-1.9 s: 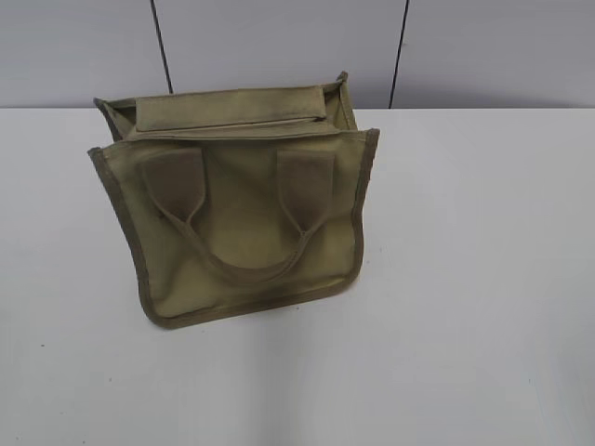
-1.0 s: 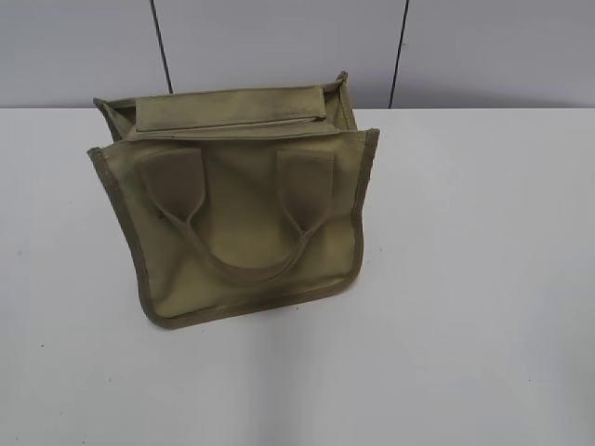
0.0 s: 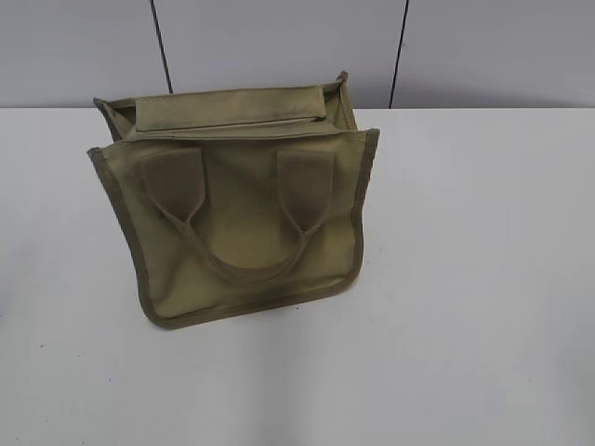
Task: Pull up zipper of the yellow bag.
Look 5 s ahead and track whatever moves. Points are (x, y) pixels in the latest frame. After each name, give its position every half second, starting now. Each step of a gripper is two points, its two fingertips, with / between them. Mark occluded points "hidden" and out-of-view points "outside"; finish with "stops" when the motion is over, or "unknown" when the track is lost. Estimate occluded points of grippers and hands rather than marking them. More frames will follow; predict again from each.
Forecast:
robot's left gripper: outside outside (72, 204)/(101, 217) (131, 208)/(153, 222) (152, 208)/(167, 220) (159, 211)/(159, 212) (129, 180)/(129, 181) (33, 113)/(33, 113) (24, 104)/(25, 104) (31, 93)/(32, 93) (26, 66)/(27, 66)
robot's right gripper: outside outside outside outside outside outside outside outside outside outside (353, 87)/(407, 81)

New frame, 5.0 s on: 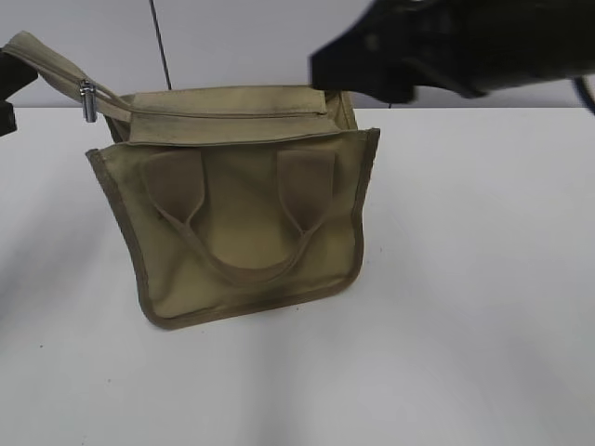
robot's left gripper: (26, 66)/(27, 66) (26, 67)/(27, 67) (26, 67)/(27, 67) (26, 68)/(27, 68) (30, 65)/(31, 65) (29, 64)/(29, 64) (29, 63)/(30, 63) (31, 59)/(32, 59) (27, 67)/(28, 68) (24, 75)/(24, 76) (18, 86)/(19, 86)
robot's right gripper: (324, 76)/(379, 72) (81, 95)/(128, 93) (74, 100)/(113, 102) (56, 121)/(97, 123) (76, 107)/(103, 110) (102, 112)/(102, 112) (81, 128)/(112, 130) (103, 105)/(104, 105) (91, 123)/(91, 123) (116, 127)/(116, 127) (142, 126)/(142, 126)

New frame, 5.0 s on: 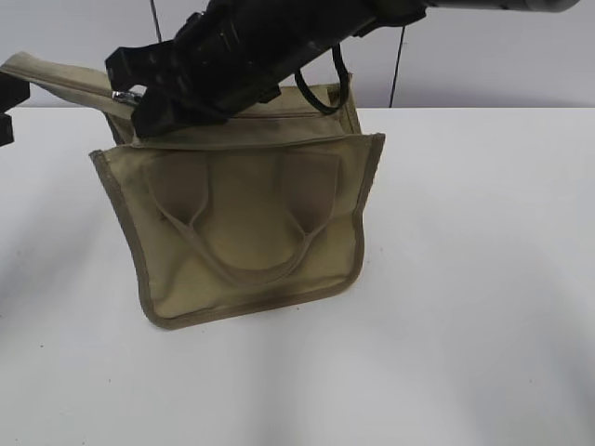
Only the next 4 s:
robot's left gripper: (18, 86)/(19, 86) (14, 94)/(15, 95) (16, 101)/(17, 102) (25, 108)/(25, 108) outside/(40, 196) (2, 247)/(54, 261) outside outside outside
robot's right gripper: (142, 126)/(142, 126) (186, 123)/(186, 123) (279, 115)/(279, 115) (354, 103)/(354, 103) (334, 94)/(374, 90) (436, 105)/(486, 83) outside outside outside

